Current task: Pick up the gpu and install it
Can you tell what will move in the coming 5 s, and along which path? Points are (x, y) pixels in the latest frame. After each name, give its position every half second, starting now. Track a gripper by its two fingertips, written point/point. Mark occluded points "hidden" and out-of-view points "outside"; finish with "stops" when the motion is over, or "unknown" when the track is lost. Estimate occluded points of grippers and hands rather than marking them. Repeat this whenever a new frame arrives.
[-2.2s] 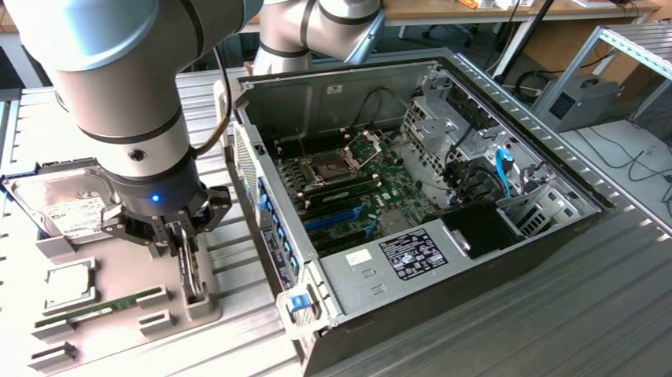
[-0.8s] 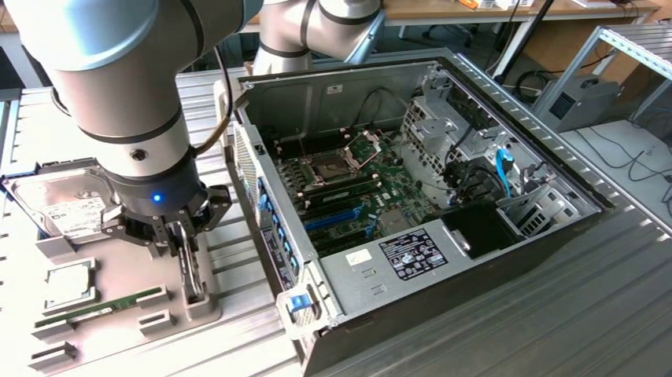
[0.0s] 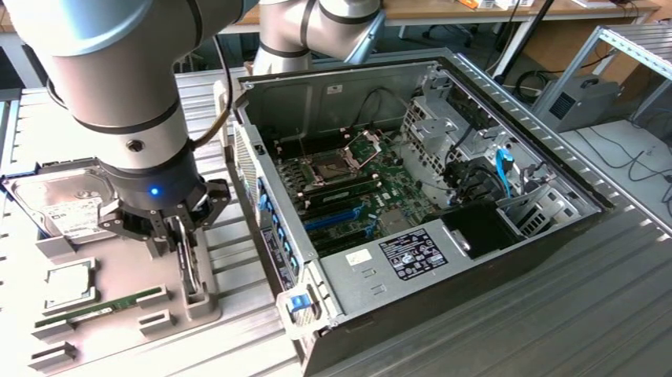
graphics card: (186, 247) (184, 242) (181, 236) (179, 230) (176, 222) (173, 213) (170, 203) (168, 196) (166, 188) (163, 181) (161, 173)
black two-finger gripper: (173, 251)/(194, 246) (171, 245)/(192, 240) (169, 240)/(190, 234) (166, 234)/(188, 228) (163, 225)/(186, 220) (160, 216)/(183, 210) (156, 206)/(181, 201) (153, 199)/(178, 194) (150, 192)/(176, 187) (147, 185)/(174, 180) (144, 177)/(172, 172)

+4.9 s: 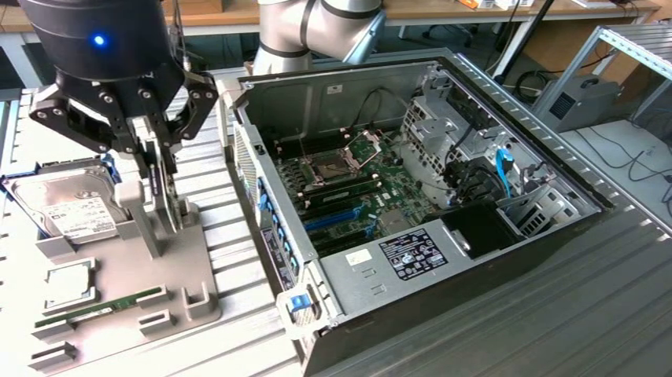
graphics card: (162, 175) (158, 164) (154, 154) (151, 147) (151, 147) (152, 146) (153, 146) (165, 143) (176, 140) (188, 138) (200, 136)
black two-finger gripper: (145, 179)/(172, 174) (141, 168)/(169, 163) (138, 156)/(166, 152) (134, 150)/(164, 145) (134, 149)/(164, 145) (134, 149)/(164, 144) (135, 149)/(165, 143) (148, 147)/(177, 141) (161, 145)/(189, 139) (173, 142)/(200, 138) (185, 140)/(211, 136)

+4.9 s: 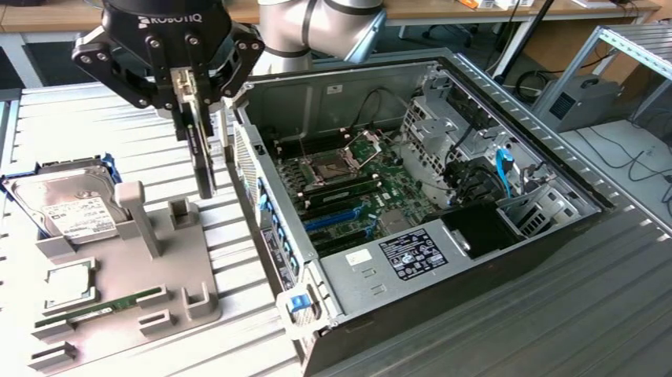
graphics card: (197, 136) (208, 134) (218, 132) (231, 129) (245, 127) (262, 124) (277, 122) (299, 119) (311, 117) (324, 115) (335, 113)
black two-finger gripper: (183, 140)/(209, 136) (193, 138)/(219, 134) (204, 137)/(229, 133) (217, 135)/(242, 130) (232, 132)/(256, 128) (250, 129)/(273, 124) (265, 126)/(288, 122) (287, 121)/(308, 118) (299, 119)/(320, 116) (312, 118)/(333, 113) (324, 116)/(343, 112)

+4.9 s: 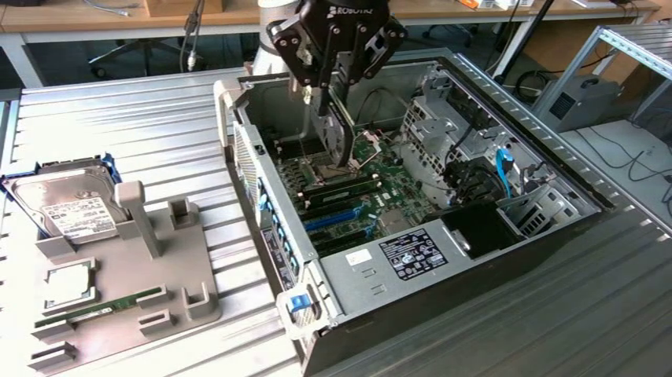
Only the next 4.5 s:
graphics card: (333, 113) (343, 112) (353, 110) (362, 109) (371, 107) (381, 106) (391, 104) (400, 102) (408, 100) (420, 97)
black two-finger gripper: (321, 116)/(341, 112) (333, 114)/(352, 110) (344, 112)/(363, 108) (352, 110)/(371, 107) (362, 109)/(381, 105) (373, 107)/(390, 103) (383, 106)/(400, 102) (394, 104)/(410, 101) (401, 102)/(417, 99) (415, 101)/(429, 96)

